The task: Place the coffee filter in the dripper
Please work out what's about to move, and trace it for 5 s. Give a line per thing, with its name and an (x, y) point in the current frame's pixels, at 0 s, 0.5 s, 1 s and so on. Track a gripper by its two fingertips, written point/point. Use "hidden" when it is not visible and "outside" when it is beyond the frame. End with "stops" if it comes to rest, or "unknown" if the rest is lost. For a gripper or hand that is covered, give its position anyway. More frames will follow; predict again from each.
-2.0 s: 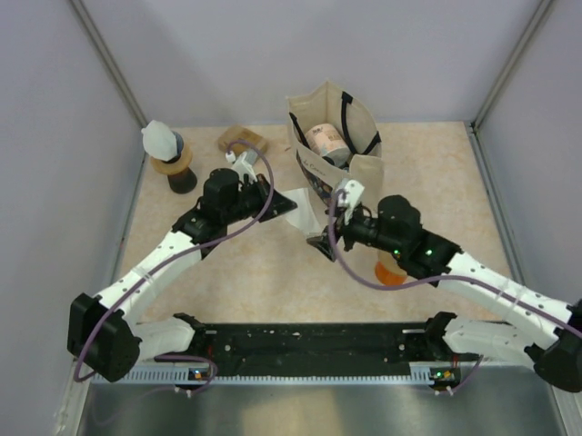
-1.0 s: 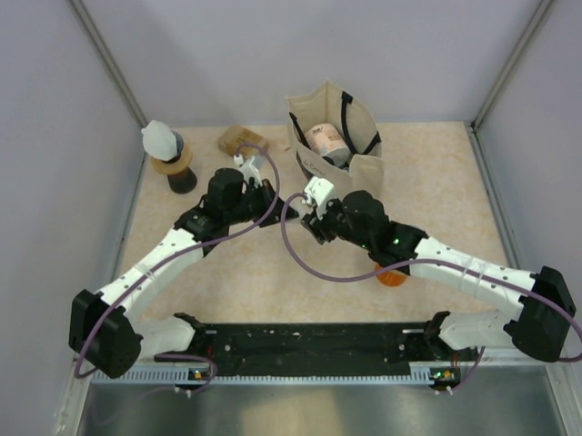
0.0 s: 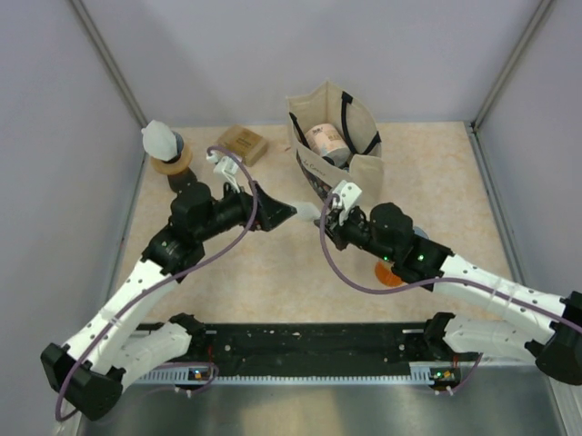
white paper coffee filter: (306, 212) (305, 204) (305, 204) (305, 205) (305, 204) (305, 202) (304, 211) (305, 225) (307, 229) (307, 233) (308, 235)
robot's left gripper: (277, 206)/(295, 208) (287, 209)/(301, 215) (293, 206)/(306, 211) (297, 207)/(309, 208) (309, 209)/(312, 208) (311, 209)/(311, 209) (308, 219)/(308, 219) (305, 230)/(305, 230) (306, 231)/(306, 231) (306, 234)/(306, 234) (307, 236)/(307, 236)
robot's right gripper: (315, 221)/(315, 220) (315, 216)/(316, 216) (313, 216)/(314, 215) (313, 214)/(314, 213) (313, 215)/(313, 215) (312, 216)/(313, 215) (315, 225)/(320, 218) (306, 237)/(310, 230) (307, 230)/(312, 223) stops

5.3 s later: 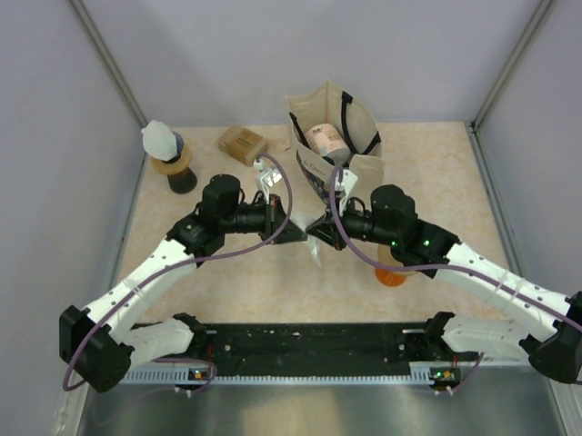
white paper coffee filter: (308, 236) (307, 239) (307, 239) (308, 237) (311, 228) (313, 219) (315, 210) (316, 205) (318, 203) (322, 199) (323, 197)
robot's left gripper: (307, 236)/(307, 236) (305, 239)/(305, 239) (306, 239)/(306, 239) (305, 239)/(305, 239) (305, 237)/(305, 237) (295, 230)/(311, 239) (286, 214)/(308, 213) (289, 212)/(316, 209) (283, 213)/(312, 209) (274, 220)/(304, 217) (290, 207)/(317, 202)
robot's right gripper: (306, 229)/(307, 228) (313, 220)/(313, 219) (310, 234)/(314, 229) (310, 238)/(314, 234) (307, 240)/(310, 236) (310, 229)/(311, 229) (316, 212)/(316, 212) (316, 214)/(316, 213) (319, 211)/(319, 210) (328, 206)/(329, 205) (327, 206)/(328, 206)

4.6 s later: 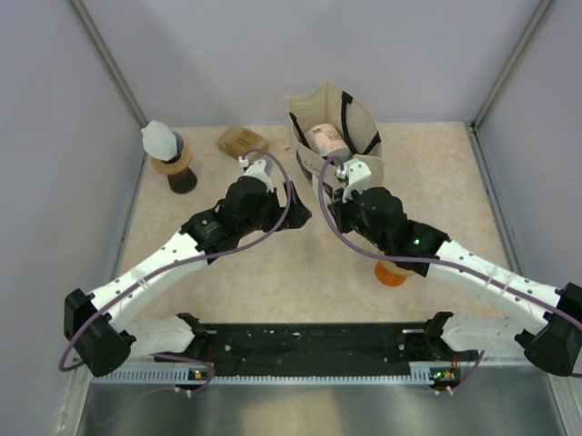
white paper coffee filter: (323, 198) (323, 197) (323, 198) (322, 198) (322, 199) (321, 200) (320, 203) (318, 209) (319, 213) stops
robot's left gripper: (281, 217)/(310, 213) (293, 207)/(320, 201) (298, 204)/(324, 197) (292, 208)/(320, 200) (293, 204)/(317, 197) (294, 208)/(317, 201) (298, 210)/(314, 205) (310, 207)/(311, 207) (302, 213)/(302, 213) (303, 211)/(303, 211) (308, 216)/(308, 216)

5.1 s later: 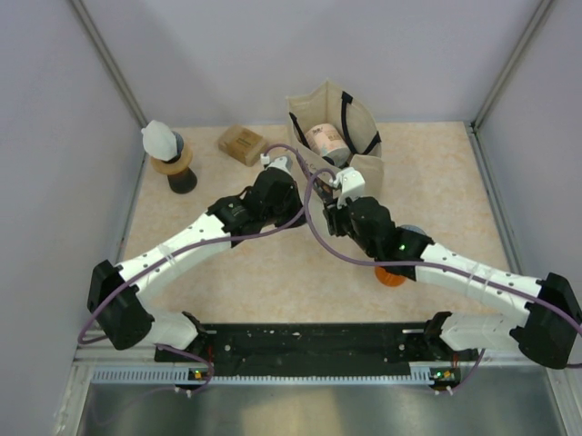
white paper coffee filter: (316, 215) (318, 219) (320, 223) (323, 228) (337, 234) (363, 236) (389, 239) (403, 240) stops
robot's left gripper: (309, 217)/(309, 217) (308, 221)/(308, 221) (303, 230)/(304, 230) (297, 235)/(304, 237) (276, 234)/(300, 244) (281, 228)/(307, 238) (294, 227)/(319, 237) stops
robot's right gripper: (324, 210)/(336, 205) (333, 209)/(334, 208) (336, 217)/(337, 216) (335, 223)/(335, 223) (346, 215)/(347, 214) (395, 225)/(395, 225) (416, 237)/(417, 237) (413, 243)/(414, 243) (410, 243)/(416, 243) (411, 241)/(430, 243) (413, 223)/(419, 223)

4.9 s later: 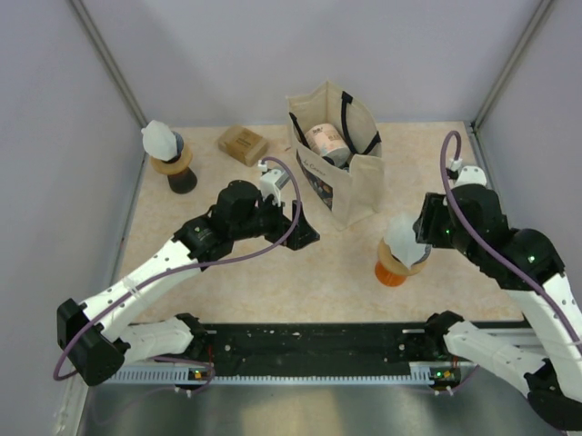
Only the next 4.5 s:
robot's left gripper: (295, 226)/(318, 235) (295, 226)/(318, 235) (294, 226)/(318, 235) (293, 226)/(317, 235) (292, 226)/(316, 235) (291, 225)/(316, 234) (291, 225)/(316, 234) (291, 226)/(316, 234) (292, 225)/(317, 233) (260, 207)/(290, 208)
robot's right gripper: (416, 225)/(433, 225) (409, 231)/(413, 230) (412, 245)/(417, 244) (407, 246)/(412, 246) (405, 250)/(410, 250) (401, 252)/(406, 251) (402, 245)/(410, 245) (402, 241)/(414, 241) (400, 225)/(428, 224) (440, 177)/(481, 189)

